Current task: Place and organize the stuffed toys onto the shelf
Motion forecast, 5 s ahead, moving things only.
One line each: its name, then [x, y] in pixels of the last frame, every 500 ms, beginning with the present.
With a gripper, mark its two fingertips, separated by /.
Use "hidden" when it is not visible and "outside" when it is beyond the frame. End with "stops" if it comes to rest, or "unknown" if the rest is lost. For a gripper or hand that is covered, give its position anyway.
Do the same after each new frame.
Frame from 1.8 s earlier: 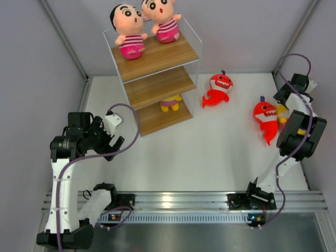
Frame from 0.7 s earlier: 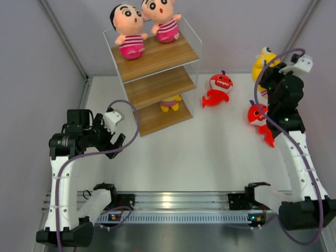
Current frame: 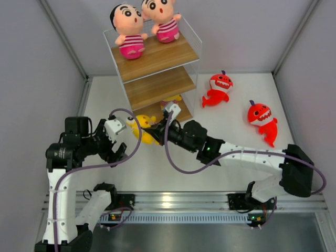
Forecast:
yellow plush with striped shirt: [144, 129] [131, 140] [131, 140] [135, 146] [138, 151] [139, 155] [140, 157] [145, 150] [154, 139] [158, 128] [152, 121]
robot's left gripper: [114, 140]/[127, 156] [110, 136]/[124, 151] [118, 142]/[122, 145] [124, 149]/[124, 149] [127, 153]/[127, 153] [128, 155]/[128, 155] [122, 152]/[127, 160] [115, 151]/[124, 161] [107, 149]/[118, 158] [97, 146]/[111, 150] [95, 144]/[109, 148]
robot's right gripper: [146, 128]/[146, 127] [131, 138]/[131, 138] [128, 138]/[128, 138] [138, 151]/[142, 137] [146, 149]/[145, 136] [140, 152]/[139, 143] [138, 153]/[138, 152] [147, 145]/[147, 145] [158, 134]/[159, 133] [165, 124]/[165, 124] [156, 117]/[156, 117]

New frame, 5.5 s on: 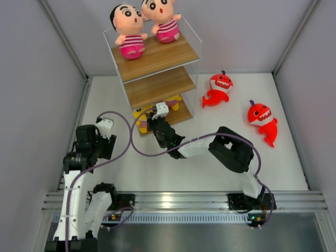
yellow plush with striped shirt: [144, 115] [141, 111] [141, 109] [142, 107] stops
robot's right gripper: [147, 113]/[147, 113] [144, 108]/[144, 108] [146, 106]/[147, 106] [147, 104]/[147, 104] [148, 104]/[149, 104] [143, 106]/[153, 104] [142, 108]/[157, 105] [142, 108]/[157, 104] [144, 110]/[160, 106] [146, 127]/[163, 120] [178, 138]/[195, 130]

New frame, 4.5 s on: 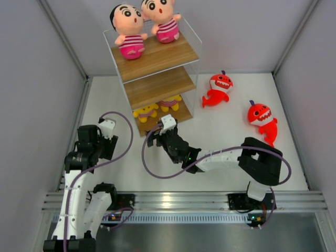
red shark plush: [263, 121] [263, 121] [263, 121] [263, 121] [262, 112] [241, 111] [213, 103] [188, 89] [170, 82] [166, 79] [165, 75]
robot's right gripper: [146, 130]/[162, 123] [183, 136]/[200, 129] [258, 120]/[275, 130] [264, 131]/[277, 142] [268, 131]/[268, 131] [260, 111]/[261, 111] [231, 114]/[232, 114] [203, 98]/[204, 98] [184, 93]/[185, 94] [175, 84]/[181, 88] [174, 84]/[175, 84]

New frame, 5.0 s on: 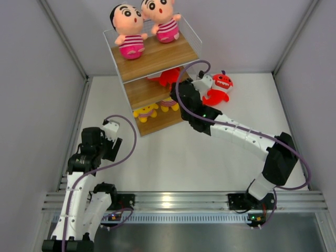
red shark plush: [165, 75] [170, 74] [172, 74] [173, 75] stops
red shark plush: [219, 90] [219, 90] [219, 90] [219, 90] [219, 90] [219, 90] [219, 90] [217, 91] [238, 77] [233, 78] [152, 125]
robot's left gripper: [100, 145]/[114, 151] [100, 145]/[114, 151] [100, 145]/[115, 151] [100, 145]/[114, 151] [96, 146]/[111, 152] [91, 149]/[106, 152] [93, 148]/[108, 151] [94, 148]/[109, 152] [94, 147]/[108, 151] [99, 137]/[114, 143] [105, 133]/[123, 147]
robot's right gripper: [174, 84]/[175, 84] [181, 88]/[181, 88] [173, 86]/[180, 92] [177, 92]/[196, 96] [221, 100]/[236, 108] [208, 92]/[218, 103] [212, 71]/[228, 77] [212, 101]/[225, 102] [229, 95]/[231, 95] [228, 90]/[231, 89] [146, 149]/[148, 147]

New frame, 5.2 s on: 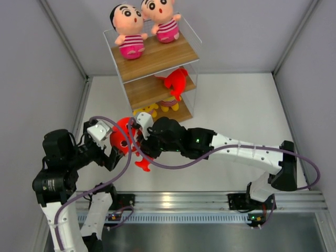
red shark plush: [131, 141] [131, 136] [133, 129] [134, 129] [139, 126] [149, 120] [153, 109] [150, 97] [146, 91] [144, 85] [146, 83]
robot's left gripper: [108, 136]/[125, 151] [118, 139]/[119, 139] [117, 132]/[118, 133] [119, 132]/[119, 133] [115, 131]/[122, 136] [97, 131]/[115, 140] [89, 137]/[108, 144] stops
robot's right gripper: [139, 150]/[141, 148] [136, 158]/[144, 141] [160, 155]/[166, 133] [154, 145]/[155, 137] [151, 139]/[151, 137] [165, 127]/[166, 124] [167, 116]/[167, 113] [153, 95]/[153, 93] [149, 91]/[149, 89] [148, 96]/[148, 94] [148, 101]/[150, 88]

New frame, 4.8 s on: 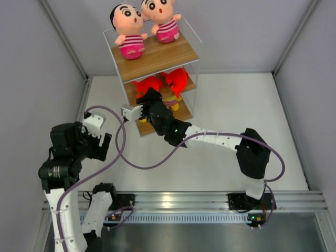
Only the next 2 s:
robot's left gripper: [89, 139]/[108, 146] [90, 139]/[108, 146] [94, 143]/[111, 149] [95, 150]/[112, 155] [92, 151]/[109, 155]
robot's right gripper: [148, 96]/[149, 88] [152, 109]/[155, 91] [179, 123]/[190, 103] [242, 117]/[261, 124] [245, 119]/[263, 128]

